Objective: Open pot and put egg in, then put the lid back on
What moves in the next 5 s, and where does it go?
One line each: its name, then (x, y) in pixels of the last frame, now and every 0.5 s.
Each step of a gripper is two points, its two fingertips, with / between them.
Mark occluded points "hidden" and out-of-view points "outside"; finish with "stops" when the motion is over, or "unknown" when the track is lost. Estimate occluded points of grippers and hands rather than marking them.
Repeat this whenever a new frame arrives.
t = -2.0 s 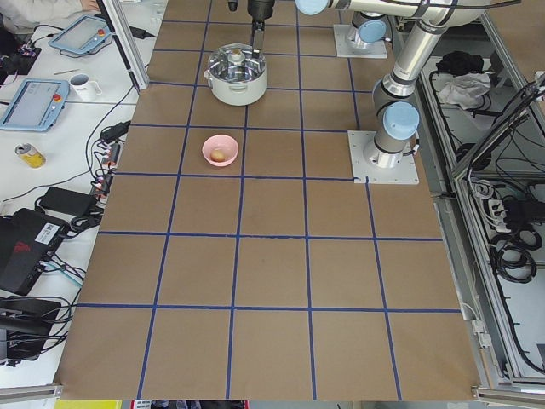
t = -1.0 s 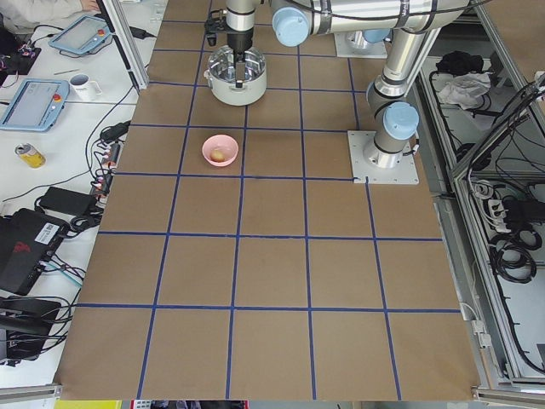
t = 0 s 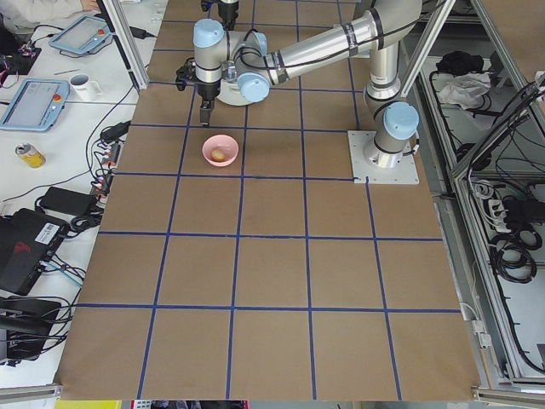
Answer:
brown egg: (218, 156) (218, 156) (218, 156) (218, 156) (219, 156) (219, 156) (219, 155) (220, 155) (220, 155) (220, 149) (220, 141)
glass pot lid: (237, 63) (237, 63) (237, 63) (236, 54) (236, 36) (236, 21) (238, 11) (240, 1) stops
robot's left gripper: (206, 131)/(212, 114) (209, 141)/(216, 123) (214, 151)/(221, 134) (219, 157)/(226, 139) (222, 159)/(228, 141) (219, 161)/(226, 144) (219, 162)/(225, 146) (220, 163)/(226, 149) (220, 163)/(226, 149) (221, 161)/(225, 152) (218, 154)/(221, 145)
robot's right gripper: (226, 53)/(231, 42) (230, 60)/(235, 48) (232, 61)/(236, 52) (234, 60)/(236, 54) (233, 44)/(235, 38) (233, 11)/(235, 6) outside stops

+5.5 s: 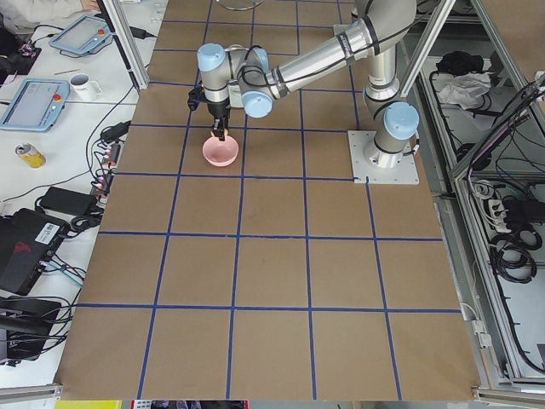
brown egg: (220, 133) (228, 60) (233, 64) (235, 70) stops
glass pot lid: (239, 2) hidden hidden hidden hidden hidden hidden hidden (237, 30) (236, 46) (236, 60)
robot's left gripper: (226, 119)/(228, 111) (232, 70)/(233, 62) (237, 71)/(239, 63) (237, 79)/(238, 72) (239, 82)/(241, 74) (237, 81)/(240, 68) (236, 56)/(239, 40) (245, 59)/(244, 41) (253, 61)/(251, 42) stops
robot's right gripper: outside outside outside outside outside outside outside outside (235, 16)/(236, 10) (234, 40)/(235, 34) (234, 55)/(235, 49)

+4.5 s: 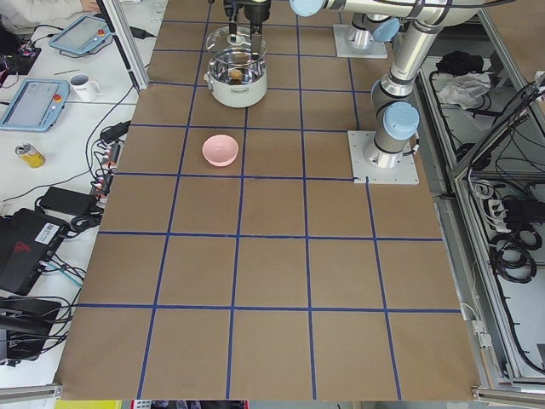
glass pot lid: (236, 46) (236, 60) (236, 64) stops
robot's right gripper: (234, 40)/(235, 34) (234, 55)/(235, 49) (234, 61)/(235, 55) (235, 63)/(236, 56) (235, 61)/(236, 55) (234, 60)/(235, 54) (234, 61)/(235, 54) (235, 61)/(235, 54) (235, 61)/(236, 54) (236, 54)/(238, 42) (238, 15)/(241, 4)

